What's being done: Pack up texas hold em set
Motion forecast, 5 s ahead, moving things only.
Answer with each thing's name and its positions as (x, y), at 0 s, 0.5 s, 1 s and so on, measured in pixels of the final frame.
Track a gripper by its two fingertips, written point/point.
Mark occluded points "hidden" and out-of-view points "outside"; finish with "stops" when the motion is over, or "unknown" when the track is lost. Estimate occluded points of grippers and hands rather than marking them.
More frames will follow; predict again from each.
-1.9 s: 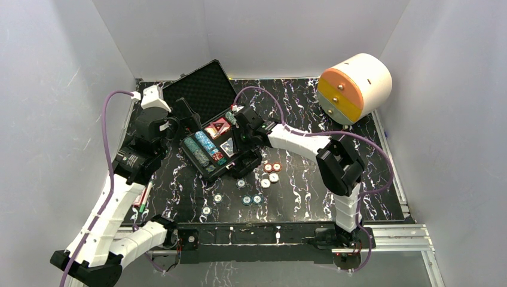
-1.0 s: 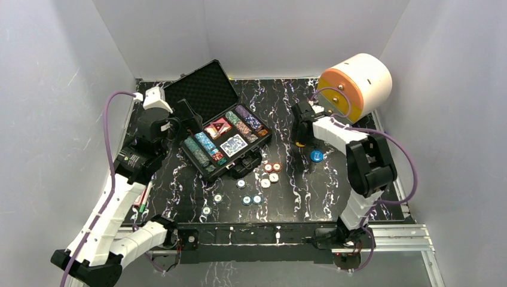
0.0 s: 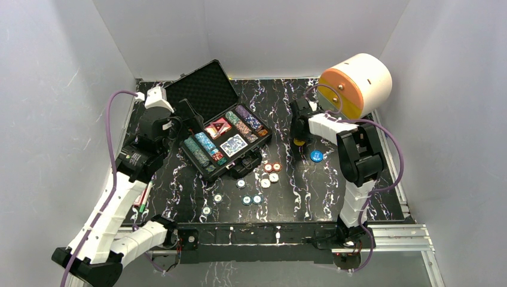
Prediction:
yellow big blind button: (299, 141) (294, 140) hidden (234, 143) stops
blue small blind button: (316, 156) (316, 156) (316, 156) hidden hidden (316, 156) (316, 156) (316, 156) (316, 156) (309, 149) hidden
robot's right gripper: (295, 139)/(306, 141) (279, 135)/(291, 135) (233, 133)/(245, 131) (229, 141)/(241, 137) (226, 142)/(242, 137) (247, 136)/(264, 134) (307, 148)/(327, 155) (309, 154)/(326, 161) (311, 152)/(323, 156) (302, 144)/(313, 147) (244, 120)/(257, 120)

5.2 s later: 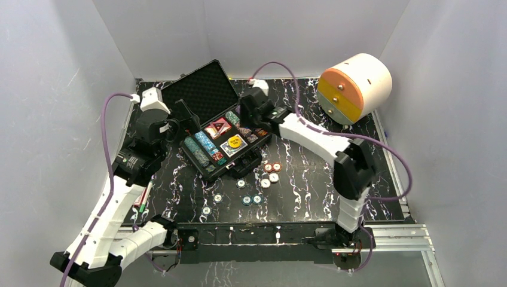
white poker chip: (273, 178) (273, 178) (273, 178) (273, 178) (273, 178) (273, 178) (273, 178) (273, 178) (273, 176) (265, 158) (257, 146)
robot's left gripper: (173, 126)/(196, 117) (165, 127)/(189, 118) (164, 128)/(188, 118) (164, 128)/(188, 118) (166, 128)/(190, 119) (170, 130)/(194, 122) (183, 140)/(204, 130) (191, 141)/(211, 131) (193, 141)/(213, 131) (211, 148)/(230, 142) (244, 153)/(261, 153)
robot's right gripper: (242, 121)/(254, 120) (217, 121)/(229, 119) (213, 125)/(224, 122) (211, 125)/(224, 121) (208, 125)/(225, 120) (228, 121)/(247, 117) (268, 169)/(285, 169) (268, 177)/(284, 177) (269, 175)/(279, 176) (263, 160)/(273, 163) (258, 144)/(264, 151)

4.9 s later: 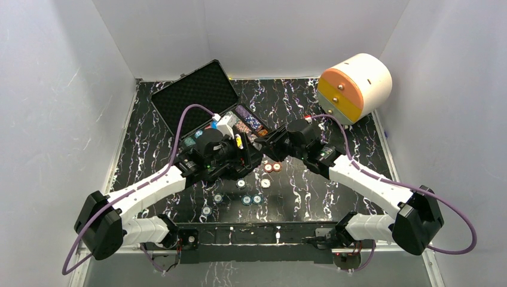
robot's left gripper: (250, 154)/(262, 154) (252, 144)/(257, 144) (253, 143)/(256, 144) (252, 144)/(252, 144) (256, 140)/(256, 140) (260, 141)/(260, 141) (258, 141)/(258, 141) (253, 138)/(254, 138) (252, 135)/(255, 137) (243, 126)/(253, 132) (210, 129)/(232, 133)
robot's right gripper: (256, 139)/(261, 148) (255, 138)/(259, 147) (253, 139)/(257, 148) (255, 133)/(265, 150) (285, 134)/(299, 148) (286, 152)/(300, 165) (287, 153)/(301, 166) (287, 153)/(301, 166) (288, 154)/(302, 167) (286, 159)/(302, 168) (263, 164)/(285, 164)

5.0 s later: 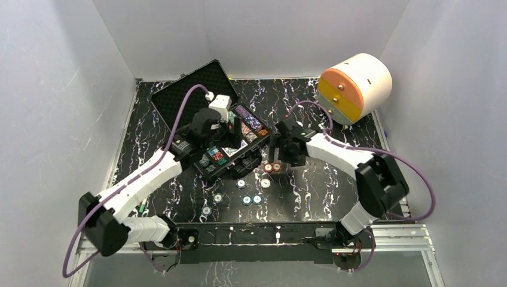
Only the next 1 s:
robot's left gripper: (223, 131)/(242, 136) (201, 125)/(224, 127) (204, 127)/(226, 129)

